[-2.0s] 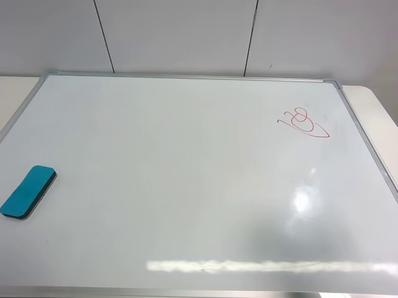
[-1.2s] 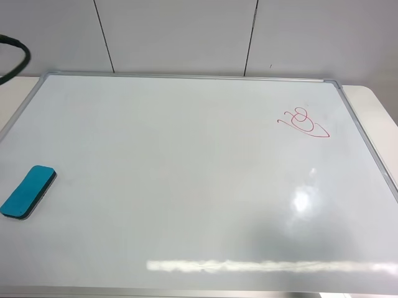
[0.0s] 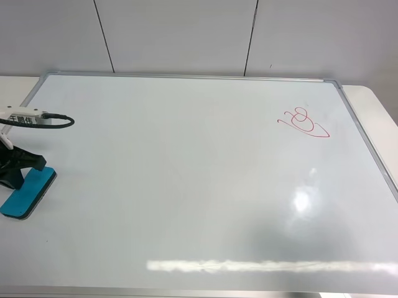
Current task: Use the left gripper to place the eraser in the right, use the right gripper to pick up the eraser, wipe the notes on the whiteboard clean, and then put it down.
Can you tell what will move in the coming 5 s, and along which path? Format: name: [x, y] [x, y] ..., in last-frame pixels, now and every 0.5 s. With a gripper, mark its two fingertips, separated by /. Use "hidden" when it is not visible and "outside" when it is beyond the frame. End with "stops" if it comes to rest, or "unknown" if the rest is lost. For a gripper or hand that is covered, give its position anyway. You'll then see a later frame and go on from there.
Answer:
blue whiteboard eraser: [29, 192] [57, 184] [100, 179] [165, 176] [230, 173] [287, 176] [308, 177] stops
left gripper: [16, 189]/[21, 186] [47, 185]/[52, 183] [91, 182]/[96, 180] [156, 179]/[160, 177] [220, 177]/[225, 174] [278, 178]/[283, 176] [298, 171]/[303, 169] [235, 113]/[239, 111] outside outside outside

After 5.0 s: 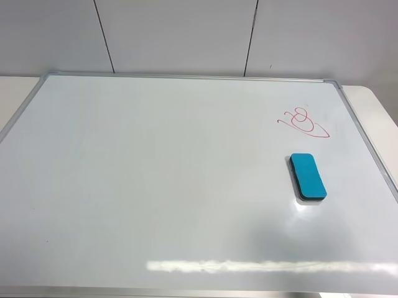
right gripper: outside outside outside outside outside outside outside outside [354, 171]/[397, 176] [335, 165]/[389, 169] [305, 161]/[360, 167]

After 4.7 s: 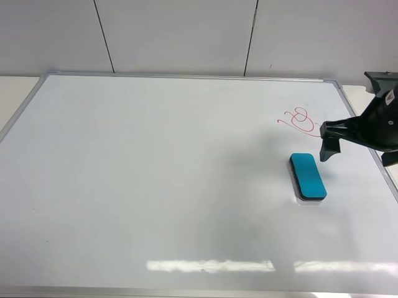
blue whiteboard eraser: [308, 177] [308, 177] [308, 177] [308, 177] [308, 177] [308, 180] [309, 157] [300, 133] [307, 125] [306, 122] [298, 117]
right gripper: [323, 161]/[384, 165] [299, 166]/[353, 170] [287, 173]/[338, 174] [283, 173]/[332, 174] [280, 175]/[330, 177] [293, 182]/[324, 182] [296, 160]/[323, 160] [288, 135]/[313, 136] [295, 128]/[318, 129] [296, 124]/[318, 125] [288, 119]/[309, 121]

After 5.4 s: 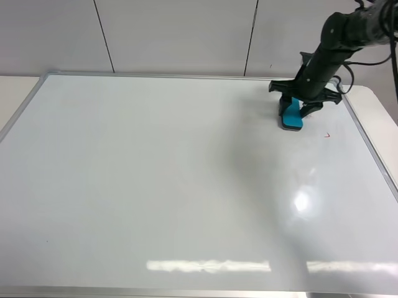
blue whiteboard eraser: [290, 114] [302, 110] [311, 107] [316, 106] [321, 105] [303, 108] [255, 119] [282, 125] [328, 145] [350, 160] [340, 147]
right gripper: [280, 115]/[302, 117] [293, 111]/[313, 113] [301, 109]/[321, 110] [306, 108]/[327, 108] [311, 108]/[333, 106] [294, 112]/[314, 109] [246, 124]/[266, 118] [272, 130]/[294, 126] [316, 148]/[341, 149] [336, 161]/[364, 164] [327, 149]/[353, 152]

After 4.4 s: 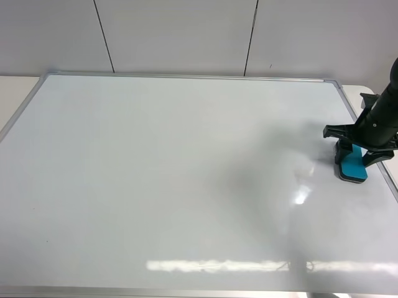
blue whiteboard eraser: [351, 161] [346, 155] [325, 131] [320, 138] [315, 146] [310, 153] [309, 172] [313, 184] [316, 190] [317, 192] [318, 194]
right gripper: [337, 163]/[365, 166] [333, 156]/[360, 160] [313, 133]/[337, 135] [308, 141]/[332, 142] [302, 149]/[328, 149] [297, 158]/[324, 157] [295, 175]/[324, 175] [298, 186]/[328, 187] [320, 175]/[345, 175] [353, 150]/[370, 152] [385, 124]/[394, 128]

